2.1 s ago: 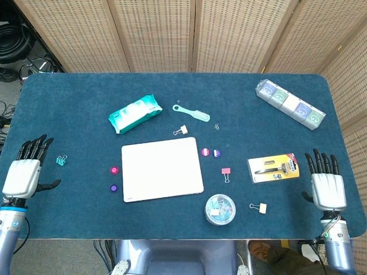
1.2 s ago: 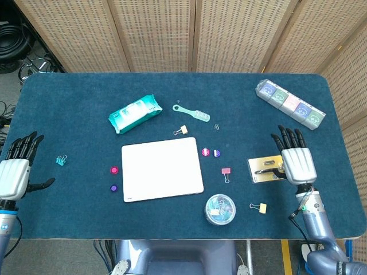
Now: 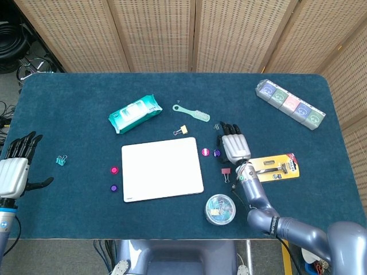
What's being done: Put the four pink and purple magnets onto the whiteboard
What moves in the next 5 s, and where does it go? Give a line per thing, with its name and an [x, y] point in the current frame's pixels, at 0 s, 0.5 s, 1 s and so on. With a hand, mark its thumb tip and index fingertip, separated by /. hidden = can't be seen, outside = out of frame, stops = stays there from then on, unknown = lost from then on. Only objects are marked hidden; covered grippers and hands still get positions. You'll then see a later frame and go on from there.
purple magnet with white mark: [216, 153] [216, 153] [216, 153] [216, 154] [215, 153] [199, 158] [180, 168] [177, 168] stops
right robot hand: [218, 159]/[218, 145] [216, 159]/[216, 148] [216, 158]/[216, 150] [216, 158]/[216, 150] [215, 158]/[214, 149] [200, 163]/[198, 154] [181, 173]/[179, 163] [183, 174]/[178, 157] [197, 168]/[191, 149] [207, 162]/[203, 149] [208, 159]/[205, 147]

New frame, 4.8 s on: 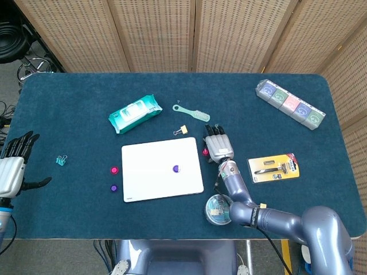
pink magnet with white mark: [205, 152] [205, 152] [205, 152] [202, 152] [184, 156] [176, 155] [171, 155] stops
left robot hand: [51, 178]/[39, 135] [51, 177]/[39, 134] [51, 177]/[40, 134] [52, 178]/[40, 135] [51, 178]/[40, 135] [51, 178]/[39, 135] [50, 178]/[39, 135] [52, 179]/[42, 136] [60, 183]/[53, 140] [77, 183]/[76, 143] [94, 179]/[97, 148]
right robot hand: [208, 160]/[205, 147] [207, 157]/[205, 148] [206, 156]/[204, 148] [204, 157]/[202, 148] [184, 161]/[183, 151] [176, 161]/[174, 151] [171, 167]/[166, 143] [179, 164]/[172, 134] [228, 154]/[226, 122] [272, 173]/[274, 139] [296, 190]/[303, 157]

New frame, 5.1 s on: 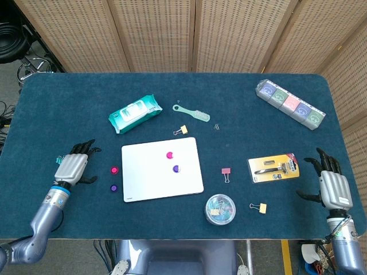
pink round magnet: [114, 170] [114, 170] [114, 170] [114, 170] [114, 170] [114, 169] [119, 162] [134, 158] [142, 163] stops
left robot hand: [96, 177]/[101, 150] [106, 177]/[111, 158] [114, 178]/[118, 164] [115, 175]/[118, 166] [114, 175]/[116, 166] [113, 174]/[116, 165] [118, 168]/[121, 158] [132, 163]/[136, 154] [141, 167]/[145, 158] [141, 168]/[146, 159] [141, 168]/[148, 150]
right robot hand: [296, 191]/[304, 159] [297, 191]/[304, 160] [300, 190]/[308, 160] [303, 188]/[312, 159] stops

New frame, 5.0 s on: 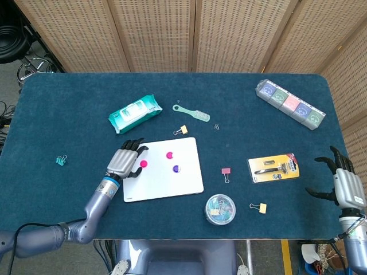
purple round magnet: hidden [114, 188] [114, 188] [114, 188] [114, 188] [114, 190] [114, 189] [121, 183] [136, 175] [147, 176] [150, 176]
left robot hand: [141, 168]/[148, 149] [118, 175]/[127, 159] [111, 190]/[120, 176] [107, 192]/[115, 181] [108, 194]/[114, 184] [110, 194]/[115, 185] [111, 193]/[115, 185] [118, 187]/[123, 179] [133, 179]/[139, 171] [143, 179]/[149, 172] [147, 179]/[152, 172]

